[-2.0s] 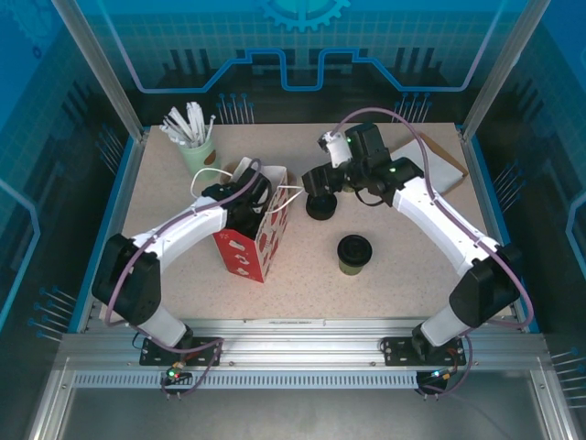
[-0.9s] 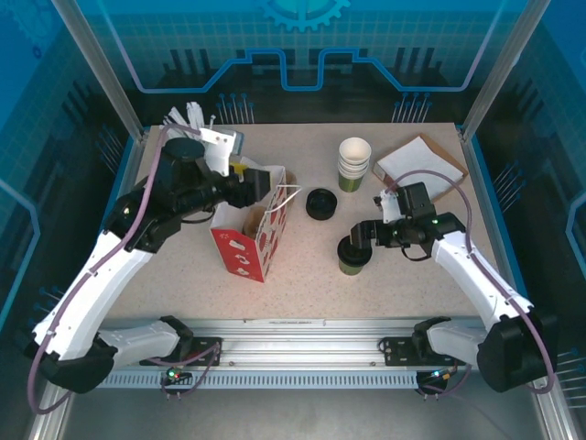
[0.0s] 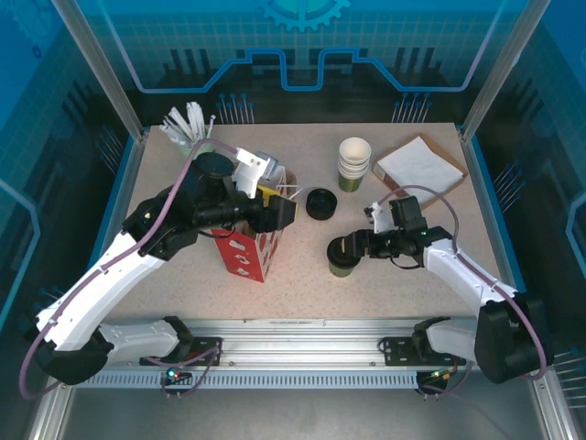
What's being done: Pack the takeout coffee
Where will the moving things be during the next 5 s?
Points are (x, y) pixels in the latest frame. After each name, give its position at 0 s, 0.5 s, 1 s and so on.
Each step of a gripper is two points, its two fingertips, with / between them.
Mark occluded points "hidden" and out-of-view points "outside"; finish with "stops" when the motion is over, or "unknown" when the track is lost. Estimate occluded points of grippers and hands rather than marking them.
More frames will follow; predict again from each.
green coffee cup with black lid: (343, 257) (322, 268) (322, 268) (322, 268) (322, 268) (322, 268) (322, 268) (321, 268) (321, 268) (335, 256) (317, 197)
robot's left gripper: (281, 197)/(298, 206) (299, 221)/(317, 236) (316, 247)/(333, 272) (311, 249)/(330, 276) (313, 252)/(331, 279) (313, 256)/(330, 282) (313, 256)/(330, 281) (311, 254)/(329, 282) (312, 256)/(328, 280) (318, 246)/(335, 270) (300, 189)/(321, 217)
robot's right gripper: (343, 246)/(356, 247) (323, 257)/(339, 257) (366, 212)/(389, 216) (375, 215)/(400, 219) (377, 216)/(402, 221) (376, 217)/(402, 221) (376, 217)/(401, 221) (374, 218)/(399, 222) (374, 218)/(399, 222) (377, 217)/(402, 221) (373, 199)/(400, 200)

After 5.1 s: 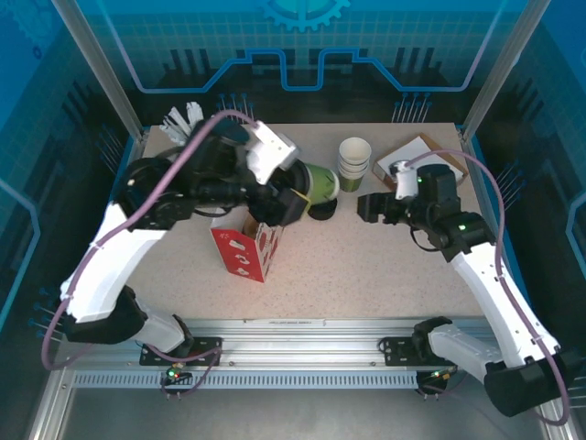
green coffee cup with black lid: (311, 182) (238, 176) (240, 193) (241, 211) (242, 219) (243, 223) (246, 224) stops
robot's left gripper: (282, 176)/(306, 201) (212, 176)/(244, 186) (220, 199)/(251, 207) (227, 205)/(256, 213) (226, 216)/(255, 223) (230, 220)/(258, 227) (231, 224)/(259, 231) (232, 226)/(260, 232) stops
robot's right gripper: (360, 201)/(386, 198) (323, 204)/(346, 193) (325, 212)/(349, 200) (327, 212)/(351, 200) (327, 212)/(351, 200) (327, 212)/(351, 200) (326, 212)/(350, 201) stops

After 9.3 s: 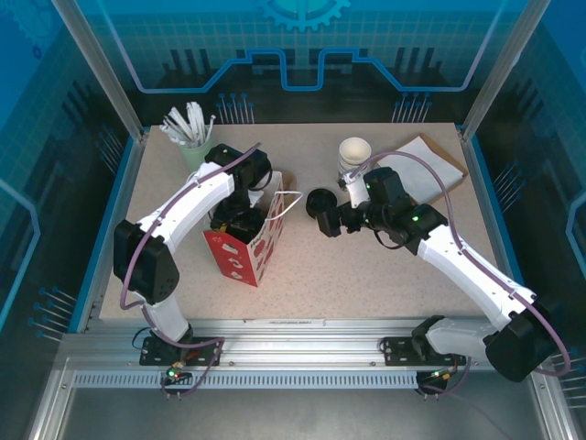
robot's left gripper: (229, 234)/(256, 242) (230, 234)/(256, 242) (231, 234)/(258, 242) (231, 235)/(258, 242) (230, 234)/(256, 242) (228, 235)/(255, 243) (228, 237)/(254, 245) (229, 237)/(255, 246) (228, 240)/(254, 249) (227, 247)/(253, 256) (228, 245)/(254, 253)

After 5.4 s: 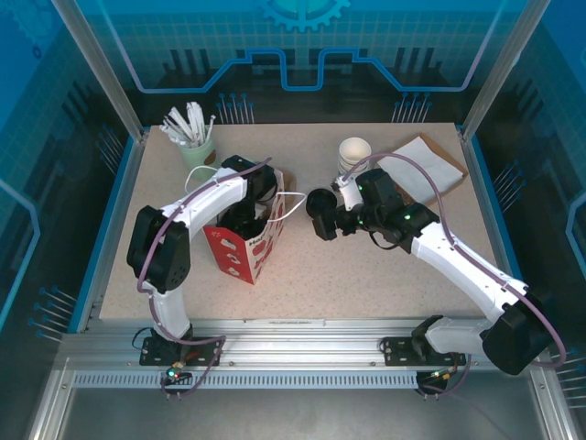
robot's left gripper: (229, 245)/(255, 253) (232, 240)/(257, 248) (230, 237)/(257, 246) (230, 236)/(258, 246) (229, 235)/(258, 246) (229, 234)/(259, 247) (228, 228)/(259, 241) (227, 221)/(259, 233) (227, 207)/(259, 219) (228, 174)/(259, 185) (272, 159)/(298, 166)
robot's right gripper: (317, 222)/(344, 208) (317, 222)/(344, 207) (316, 222)/(344, 207) (313, 221)/(340, 206) (309, 215)/(336, 202) (308, 216)/(335, 202) (308, 216)/(335, 203) (308, 216)/(335, 203) (308, 216)/(335, 203) (316, 212)/(344, 198) (376, 175)/(410, 174)

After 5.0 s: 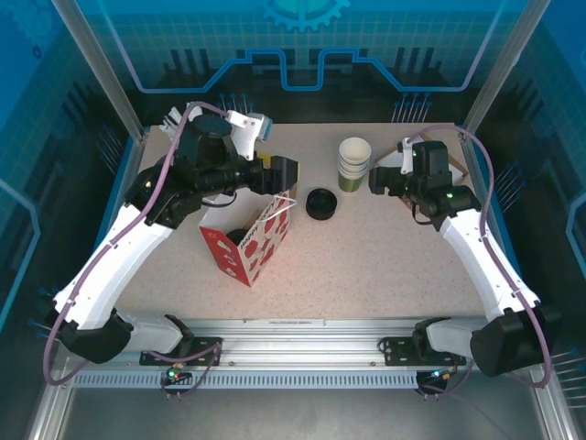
white paper-wrapped straw: hidden (208, 136) hidden hidden hidden hidden hidden (219, 141) (240, 177) (256, 207) (256, 213)
robot's left gripper: (272, 159)/(298, 166) (176, 129)/(203, 121) (193, 129)/(214, 126) (202, 126)/(218, 125) (208, 119)/(219, 120) (212, 121)/(214, 121) (200, 75)/(201, 75) (197, 112)/(197, 112) (246, 171)/(248, 172) (244, 169)/(264, 172) (255, 168)/(275, 173)
robot's right gripper: (376, 175)/(409, 174) (336, 184)/(368, 175) (326, 187)/(356, 177) (314, 193)/(344, 182) (308, 195)/(337, 182) (307, 197)/(336, 184) (311, 195)/(341, 181) (318, 198)/(348, 183) (326, 195)/(358, 181) (382, 170)/(415, 172) (403, 167)/(429, 172)

